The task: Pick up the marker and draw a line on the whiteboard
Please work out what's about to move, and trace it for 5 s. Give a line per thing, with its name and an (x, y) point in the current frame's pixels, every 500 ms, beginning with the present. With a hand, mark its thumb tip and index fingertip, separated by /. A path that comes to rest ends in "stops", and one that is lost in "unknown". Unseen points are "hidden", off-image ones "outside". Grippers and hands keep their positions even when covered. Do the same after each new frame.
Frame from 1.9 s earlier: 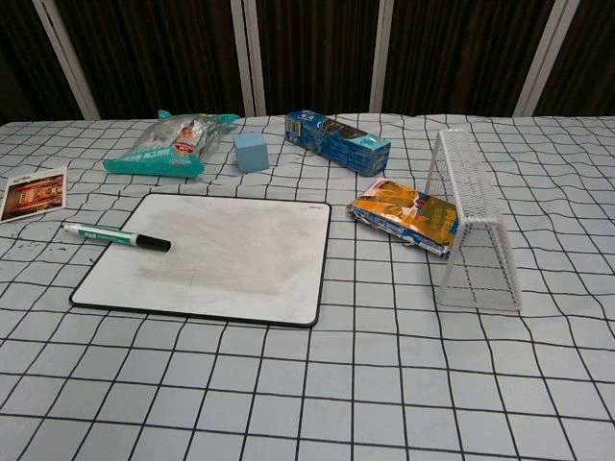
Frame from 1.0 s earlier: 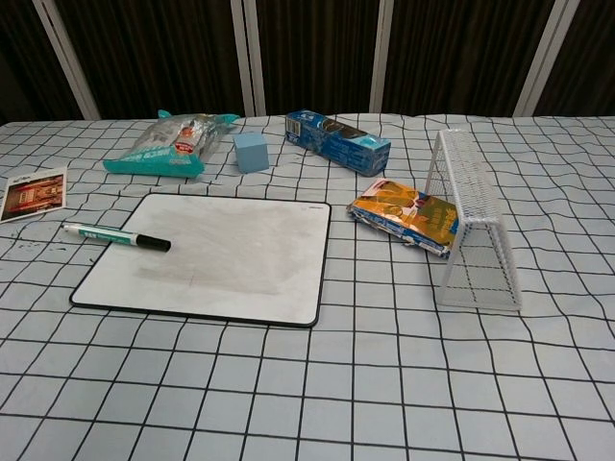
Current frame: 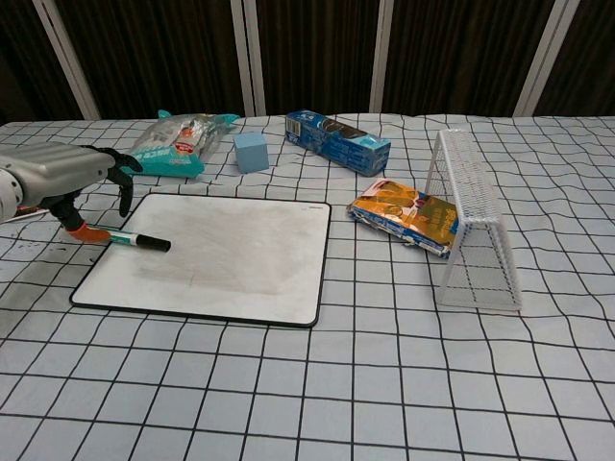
green and white marker with black cap: (117, 237) (117, 237) (117, 233) (139, 203) (201, 160) (236, 163) (238, 166) (238, 171) (246, 175) (245, 182) (230, 187)
robot hand with orange thumb: (108, 235)/(123, 214) (119, 246)/(134, 227) (122, 243)/(131, 228) (144, 213)/(149, 197) (206, 165)/(204, 141) (242, 165)/(233, 141) (244, 168)/(234, 145) (244, 172)/(235, 151) (252, 176)/(242, 154) (250, 183)/(240, 161) (235, 189)/(226, 164)

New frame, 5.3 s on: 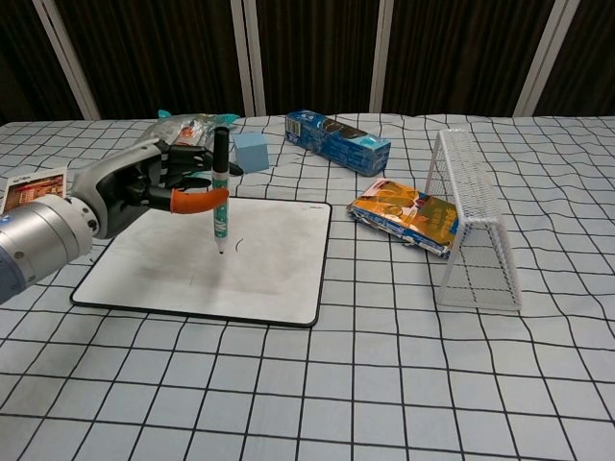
green and white marker with black cap: (221, 189) (233, 181) (254, 182) (258, 179) (255, 182) (253, 186) (241, 175) (209, 144) (146, 140) (77, 208) (65, 243)
robot hand with orange thumb: (227, 193)/(217, 166) (239, 184)/(230, 160) (259, 184)/(251, 162) (263, 181)/(255, 158) (261, 183)/(254, 162) (260, 188)/(253, 167) (249, 176)/(242, 155) (216, 146)/(208, 122) (154, 144)/(150, 117) (85, 216)/(91, 198) (73, 252)/(78, 231)

